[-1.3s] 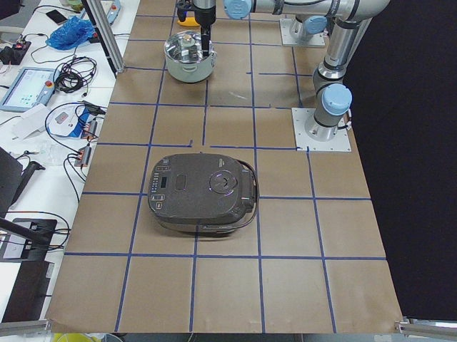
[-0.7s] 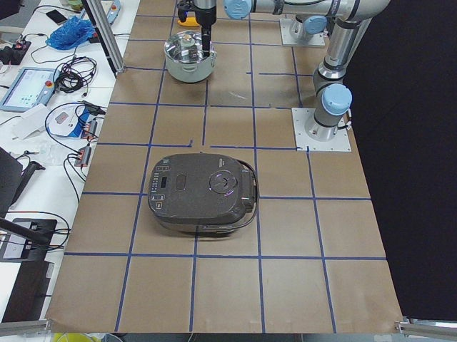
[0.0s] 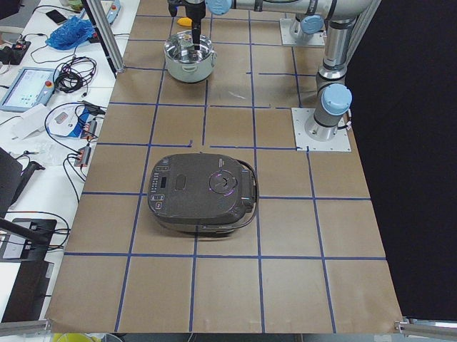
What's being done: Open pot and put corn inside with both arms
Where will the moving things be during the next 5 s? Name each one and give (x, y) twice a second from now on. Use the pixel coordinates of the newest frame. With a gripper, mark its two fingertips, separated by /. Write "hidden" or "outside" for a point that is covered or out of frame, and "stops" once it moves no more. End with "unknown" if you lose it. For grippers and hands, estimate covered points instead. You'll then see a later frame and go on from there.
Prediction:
glass pot lid: (189, 46) (189, 46) (189, 46) (189, 46) (186, 47) (179, 50) (172, 53) (170, 79) (169, 102) (170, 116) (170, 125)
yellow corn cob: (189, 22) (189, 22) (189, 22) (189, 22) (188, 22) (187, 22) (186, 22) (184, 33) (183, 42) (183, 47) (184, 51)
left gripper: (197, 50)/(197, 43) (193, 46)/(193, 40) (189, 42)/(189, 36) (187, 42)/(187, 37) (184, 44)/(185, 40) (178, 46)/(179, 42) (171, 48)/(172, 44) (167, 75)/(168, 71) (166, 98)/(166, 94) (166, 112)/(166, 107) (169, 114)/(170, 109)
right gripper: outside outside (190, 16)/(190, 10) (190, 20)/(190, 15) (189, 24)/(189, 20) (187, 25)/(188, 20) (186, 25)/(186, 21) (184, 35)/(185, 31) (184, 44)/(184, 40) (185, 49)/(185, 45) (185, 54)/(185, 49)

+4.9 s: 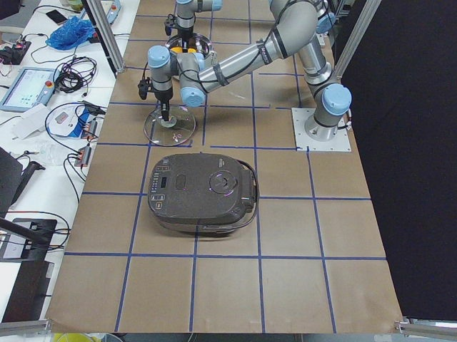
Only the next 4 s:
left gripper: (166, 121)/(166, 117) (178, 95)/(179, 89) (191, 68)/(191, 61) (197, 59)/(197, 52) (199, 57)/(199, 50) stops

